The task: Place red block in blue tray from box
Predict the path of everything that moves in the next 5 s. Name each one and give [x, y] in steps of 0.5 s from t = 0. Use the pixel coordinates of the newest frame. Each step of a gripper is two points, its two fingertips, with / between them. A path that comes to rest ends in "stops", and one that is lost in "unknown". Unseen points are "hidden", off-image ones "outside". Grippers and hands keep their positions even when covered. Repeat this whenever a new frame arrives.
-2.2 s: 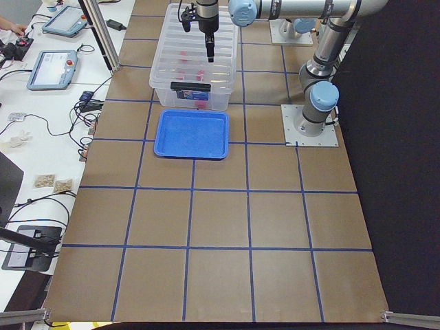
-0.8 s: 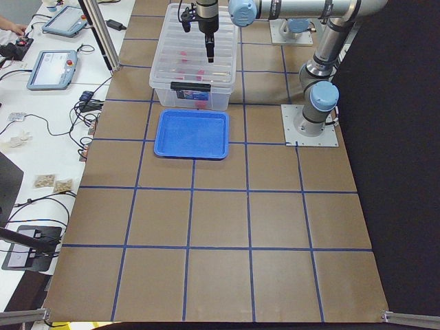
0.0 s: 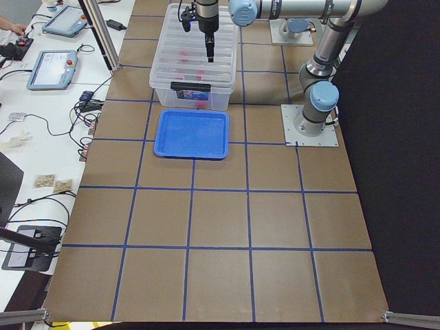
clear plastic box lid: [198, 42] [199, 39] [199, 34] [201, 27] [202, 20] [202, 16] stops
robot's left gripper: [211, 63]/[210, 48] [211, 63]/[210, 49] [211, 63]/[210, 48] [209, 67]/[208, 52] [208, 67]/[207, 53] [207, 68]/[207, 54] [209, 75]/[209, 64] [212, 83]/[212, 74] [211, 90]/[211, 81] [207, 94]/[207, 85] [206, 96]/[206, 87]
robot's right gripper: [199, 9]/[200, 1] [199, 8]/outside [199, 3]/outside outside outside outside outside outside outside outside outside

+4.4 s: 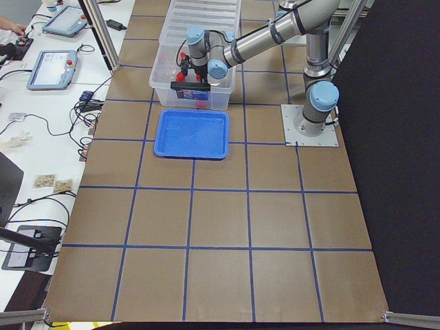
red block: hidden hidden hidden hidden hidden hidden [187, 84] [189, 106] [191, 127] [192, 132] [192, 136]
robot's left gripper: [208, 93]/[207, 84] [207, 96]/[206, 87] [205, 97]/[205, 89] [204, 95]/[204, 91] [196, 80]/[196, 76] [188, 64]/[188, 59] [185, 87]/[184, 82] [188, 112]/[188, 107] [190, 129]/[191, 124] [191, 137]/[192, 132] [192, 140]/[193, 135]

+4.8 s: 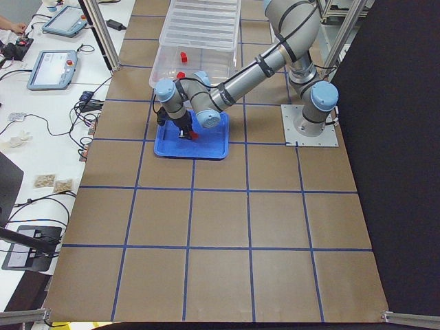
robot's left gripper: [192, 139]/[192, 135] [191, 141]/[192, 133] [184, 134]/[188, 118] [182, 100]/[185, 84] [192, 70]/[195, 55] [203, 63]/[206, 49] [209, 63]/[212, 49] [212, 62]/[214, 48] stops

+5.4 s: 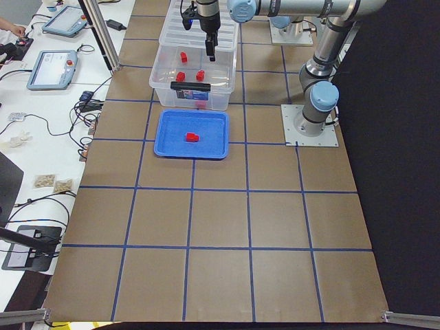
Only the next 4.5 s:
clear plastic box lid: [203, 14] [202, 15] [201, 20] [200, 25] [200, 31] [199, 35] [198, 39] stops
robot's right gripper: outside outside outside outside outside [205, 3]/outside [204, 5]/outside outside outside outside

